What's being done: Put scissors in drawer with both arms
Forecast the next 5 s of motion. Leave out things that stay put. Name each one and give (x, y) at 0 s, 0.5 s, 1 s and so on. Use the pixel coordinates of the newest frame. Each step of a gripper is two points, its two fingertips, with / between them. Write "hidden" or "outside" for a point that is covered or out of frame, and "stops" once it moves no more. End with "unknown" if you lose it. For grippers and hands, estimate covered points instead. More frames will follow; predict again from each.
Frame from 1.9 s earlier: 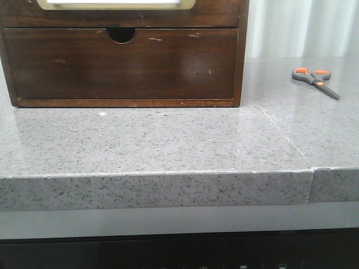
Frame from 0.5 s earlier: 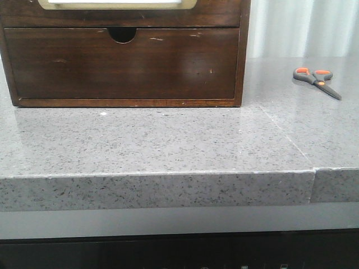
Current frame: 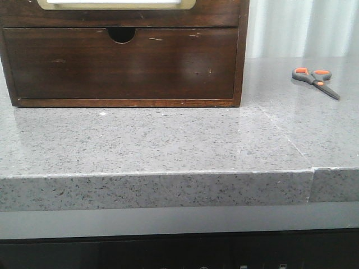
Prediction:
wooden drawer with white handle: (120, 11) (120, 11) (120, 11) (120, 11) (120, 11) (120, 11) (120, 11) (122, 13) (126, 17) (126, 19) (126, 20)
left gripper: outside outside outside outside outside (49, 32)/(46, 30) (63, 19)/(60, 16) (53, 15)/(50, 12) (20, 20)/(16, 16) outside outside

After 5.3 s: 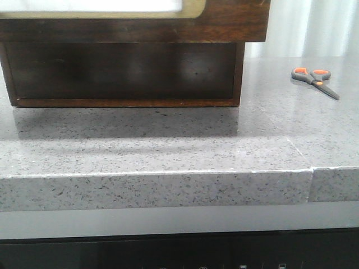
right gripper: outside outside outside (331, 64)/(352, 62) (314, 83)/(337, 82) (317, 88)/(327, 87) outside outside outside outside outside

